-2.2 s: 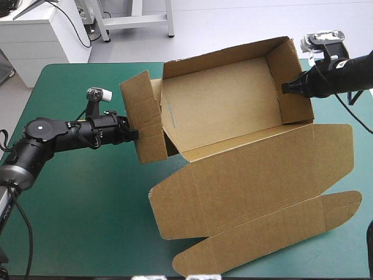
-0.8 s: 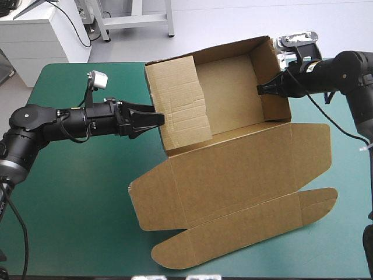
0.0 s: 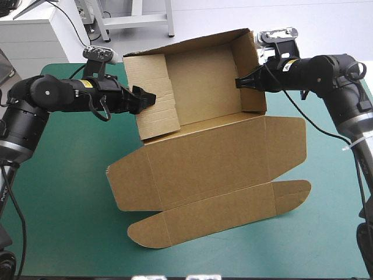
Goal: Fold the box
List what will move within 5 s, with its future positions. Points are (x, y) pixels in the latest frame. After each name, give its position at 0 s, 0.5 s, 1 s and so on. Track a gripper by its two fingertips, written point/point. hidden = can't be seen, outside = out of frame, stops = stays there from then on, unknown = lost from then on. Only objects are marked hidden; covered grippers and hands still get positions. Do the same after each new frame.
brown cardboard box: (206, 139) (209, 157) (211, 174) (213, 187) (210, 186) (207, 184) stops
left gripper: (155, 96)/(154, 102) (154, 112)/(155, 116) (154, 127)/(156, 129) (153, 137)/(158, 138) (157, 134)/(161, 135) (159, 126)/(164, 127) (139, 105)/(142, 107) (113, 128)/(114, 132) (90, 201)/(91, 205) (85, 226)/(86, 229) (85, 225)/(86, 229)
right gripper: (244, 85)/(251, 85) (245, 102)/(251, 101) (247, 118)/(252, 117) (248, 131)/(252, 130) (245, 133)/(250, 131) (240, 132)/(249, 128) (245, 120)/(256, 120) (247, 116)/(259, 117) (247, 117)/(259, 118) (239, 124)/(249, 122) (240, 129)/(248, 126)

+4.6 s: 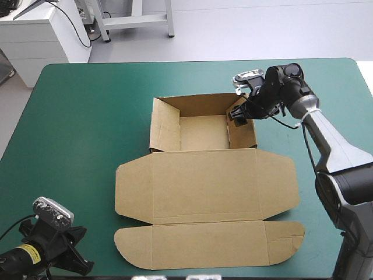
brown cardboard box: (207, 184) (213, 186) (256, 181) (321, 156) (329, 155) stops
left gripper: (85, 228)/(86, 231) (85, 225)/(86, 228) (85, 223)/(87, 226) (85, 222)/(87, 225) (86, 220)/(87, 223) (86, 220)/(87, 223) (88, 219)/(90, 222) (91, 219)/(93, 223) (92, 221)/(94, 224) (89, 220)/(91, 223) (92, 226)/(94, 229)
right gripper: (237, 126)/(246, 124) (242, 128)/(249, 125) (280, 119)/(286, 117) (371, 103)/(372, 104) (372, 101)/(372, 103) (372, 89)/(372, 90) (349, 97)/(354, 94) (319, 123)/(327, 116) (305, 170)/(308, 166) (300, 211)/(303, 208) (299, 222)/(302, 219)

